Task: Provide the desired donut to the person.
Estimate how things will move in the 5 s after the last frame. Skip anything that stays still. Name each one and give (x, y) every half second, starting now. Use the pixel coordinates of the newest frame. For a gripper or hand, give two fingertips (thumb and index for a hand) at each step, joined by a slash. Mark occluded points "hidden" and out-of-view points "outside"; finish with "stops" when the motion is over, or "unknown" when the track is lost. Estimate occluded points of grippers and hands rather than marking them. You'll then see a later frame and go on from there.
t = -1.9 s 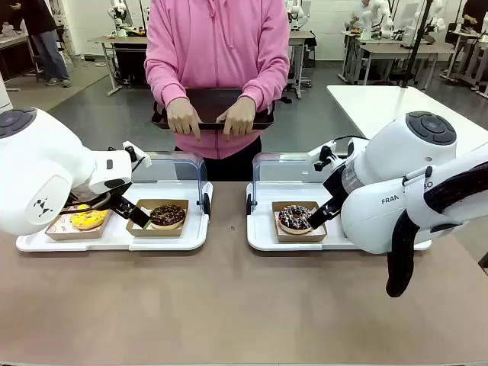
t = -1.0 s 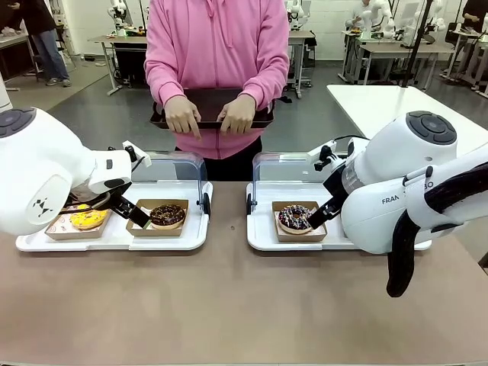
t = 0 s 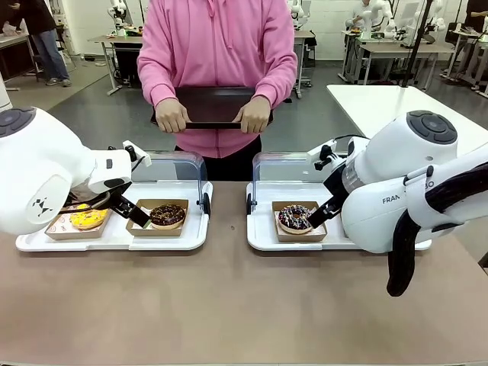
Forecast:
black serving tray: (213, 108) (213, 107) (213, 106) (212, 106) (212, 107) (212, 107) (212, 108) (210, 108) (205, 108) (201, 111) (213, 108)
hand on the left: (190, 121)/(184, 130) (194, 116)/(184, 127) (197, 113)/(185, 124) (198, 114)/(185, 125) (197, 115)/(185, 126) (197, 116)/(185, 127) (197, 118)/(185, 129) (196, 118)/(183, 129) (190, 118)/(178, 130) (186, 126)/(174, 137) (189, 127)/(165, 139)
hand on the right: (233, 121)/(243, 132) (228, 116)/(243, 128) (226, 112)/(244, 125) (225, 114)/(243, 126) (224, 115)/(242, 127) (224, 116)/(243, 128) (224, 117)/(243, 129) (223, 118)/(242, 130) (218, 116)/(237, 129) (213, 123)/(232, 133) (227, 117)/(245, 129)
robot's left gripper: (147, 224)/(121, 208) (124, 203)/(101, 186) (53, 184)/(36, 167) (13, 175)/outside (4, 168)/outside (5, 160)/outside (6, 160)/outside stops
robot's right gripper: (337, 206)/(311, 223) (387, 174)/(365, 194) (450, 162)/(442, 188) (453, 165)/(448, 189) (446, 163)/(442, 187) (446, 155)/(441, 179) (444, 154)/(438, 179) (445, 148)/(438, 172) stops

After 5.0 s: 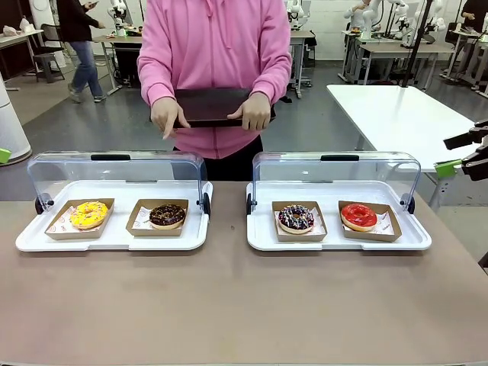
black serving tray: (213, 108) (222, 109) (226, 110) (224, 110) (220, 110) (223, 107) (228, 106) (231, 108) stops
hand on the left: (189, 127)/(165, 139) (185, 138)/(165, 147) (184, 143)/(165, 151) (182, 141)/(165, 151) (179, 140)/(165, 151) (175, 136)/(165, 151) stops
hand on the right: (227, 117)/(245, 129) (236, 122)/(249, 133) (241, 123)/(252, 134) (240, 122)/(251, 133) (237, 121)/(247, 132) (244, 119)/(252, 129) (250, 117)/(258, 127) (254, 119)/(261, 128) stops
robot's left gripper: (8, 159)/outside (8, 159)/outside (8, 159)/outside (8, 159)/outside (71, 196)/(65, 170) (111, 236)/(113, 207) (128, 231)/(131, 204) (130, 233)/(134, 207) (135, 231)/(136, 224) (134, 228)/(134, 227) (134, 228)/(134, 228)

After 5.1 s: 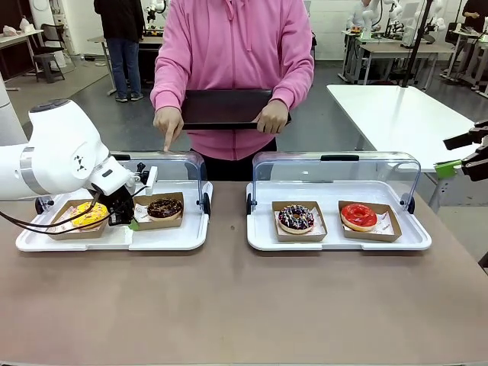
chocolate donut in cardboard box: (156, 211) (148, 211) (140, 210) (128, 210) (111, 212) (112, 211) (112, 210) (112, 210) (112, 210) (116, 206) (135, 173)
black serving tray: (230, 110) (229, 110) (229, 110) (229, 110) (229, 110) (227, 109) (228, 113) (227, 111) (226, 131) (226, 137) (227, 138)
hand on the left: (174, 140)/(165, 151) (174, 139)/(165, 151) (173, 139)/(165, 151) (173, 139)/(165, 151) (173, 139)/(165, 151) (174, 131)/(167, 136) (180, 121)/(167, 132) (168, 106)/(154, 119) (155, 124)/(153, 135) (152, 127)/(158, 140) (153, 128)/(159, 141)
hand on the right: (253, 121)/(259, 130) (253, 121)/(259, 130) (252, 121)/(259, 130) (253, 121)/(259, 130) (253, 121)/(259, 130) (249, 119)/(256, 129) (259, 122)/(267, 129) (287, 107)/(292, 117) (298, 126)/(302, 136) (297, 132)/(303, 142) (297, 134)/(303, 142)
robot's left gripper: (135, 227)/(135, 227) (133, 220)/(133, 220) (115, 230)/(115, 229) (90, 228)/(91, 227) (68, 229)/(69, 229) (69, 228)/(70, 227) (69, 228)/(70, 227) (69, 228)/(70, 227) (69, 228)/(70, 227) (69, 228)/(70, 227) (89, 191)/(89, 190)

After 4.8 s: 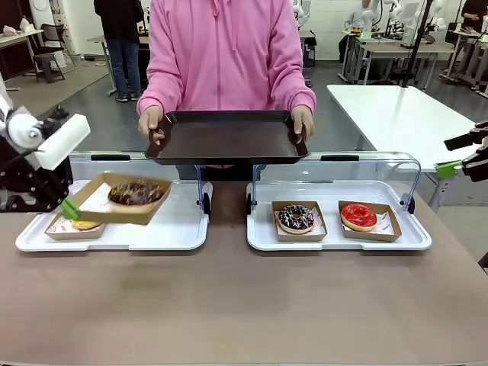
chocolate donut in cardboard box: (121, 198) (156, 134) (174, 131) (192, 128) (197, 134) (198, 136) (197, 133) (196, 130) (196, 126) (195, 123) (194, 121)
black serving tray: (227, 137) (226, 139) (226, 138) (226, 138) (226, 139) (226, 139) (225, 136) (224, 132) (222, 128) (221, 125) (220, 124)
hand on the left: (153, 127)/(160, 140) (152, 128)/(158, 141) (152, 128)/(158, 141) (152, 128)/(158, 141) (152, 128)/(158, 142) (152, 128)/(158, 142) (153, 125)/(157, 139) (154, 121)/(156, 136) (158, 120)/(155, 134) (162, 120)/(154, 132) (164, 119)/(154, 130)
hand on the right: (297, 133)/(303, 142) (297, 135)/(303, 143) (296, 135)/(303, 143) (296, 134)/(303, 143) (296, 135)/(303, 143) (296, 135)/(303, 143) (294, 131)/(299, 139) (291, 126)/(295, 135) (284, 122)/(290, 134) (277, 121)/(285, 135) (275, 123)/(284, 139)
robot's left gripper: (75, 219)/(75, 219) (123, 149)/(123, 148) (163, 131)/(163, 131) (169, 135)/(169, 135) (171, 149)/(175, 134) (170, 145)/(176, 122) (169, 144)/(176, 119) (169, 147)/(176, 123) (169, 146)/(176, 122) (170, 146)/(176, 122) (110, 139)/(119, 118)

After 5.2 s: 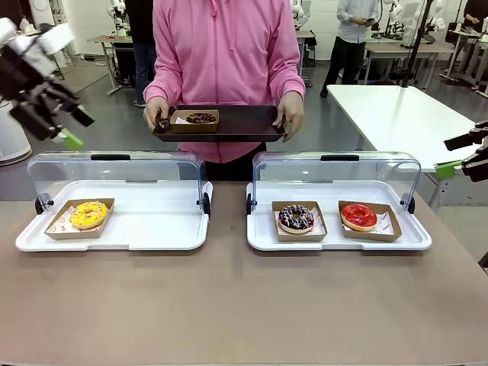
chocolate donut in cardboard box: (194, 120) (194, 120) (194, 119) (201, 119) (207, 118) (209, 118) (209, 118) (208, 118) (204, 117) (199, 120) (194, 119)
black serving tray: (220, 124) (219, 123) (218, 122) (225, 122) (231, 123) (233, 123) (233, 123) (232, 123) (230, 122) (225, 125) (221, 124)
hand on the left: (165, 118)/(153, 130) (165, 117)/(153, 127) (165, 116)/(153, 125) (171, 116)/(161, 124) (177, 116)/(168, 123) (178, 116)/(169, 123) (177, 116)/(168, 123) (176, 116)/(167, 123) (170, 114)/(162, 121) (164, 117)/(156, 126) (159, 117)/(152, 126)
hand on the right: (274, 124)/(284, 141) (273, 124)/(282, 140) (272, 123)/(281, 139) (277, 124)/(286, 139) (311, 122)/(328, 130) (335, 124)/(354, 131) (347, 131)/(365, 140) (360, 137)/(376, 148) (364, 140)/(381, 152) (361, 138)/(380, 152) (360, 138)/(379, 151)
robot's left gripper: (77, 148)/(89, 126) (44, 160)/(51, 137) (37, 160)/(40, 138) (32, 162)/(31, 141) stops
robot's right gripper: (447, 147)/(439, 171) (447, 147)/(439, 171) (447, 147)/(439, 171) (447, 147)/(439, 171) (447, 147)/(439, 171) (447, 147)/(439, 171) (447, 147)/(439, 171) (447, 147)/(439, 171) (448, 147)/(439, 171) (404, 170)/(403, 199) (394, 200)/(399, 229)

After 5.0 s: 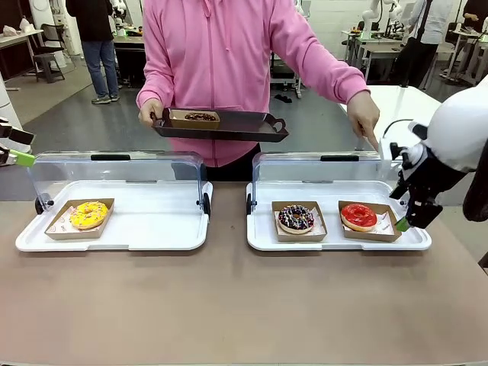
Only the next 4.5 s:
red glazed donut in cardboard box: (368, 221) (368, 221) (367, 221) (365, 219) (363, 218) (364, 217) (370, 213) (391, 201) (424, 176) (422, 179)
hand on the right: (360, 138)/(379, 151) (359, 138)/(379, 150) (360, 138)/(379, 150) (361, 138)/(380, 151) (362, 139)/(380, 152) (363, 139)/(377, 151) (362, 137)/(371, 147) (349, 127)/(361, 133) (274, 130)/(283, 133) (271, 129)/(281, 133)
robot's right gripper: (394, 200)/(399, 229) (385, 218)/(393, 247) (387, 214)/(395, 242) (388, 227)/(389, 231) (385, 227)/(387, 235) (387, 233)/(387, 233) (393, 226)/(393, 227) (430, 212)/(430, 213) (477, 195)/(477, 195) (475, 196)/(476, 196)

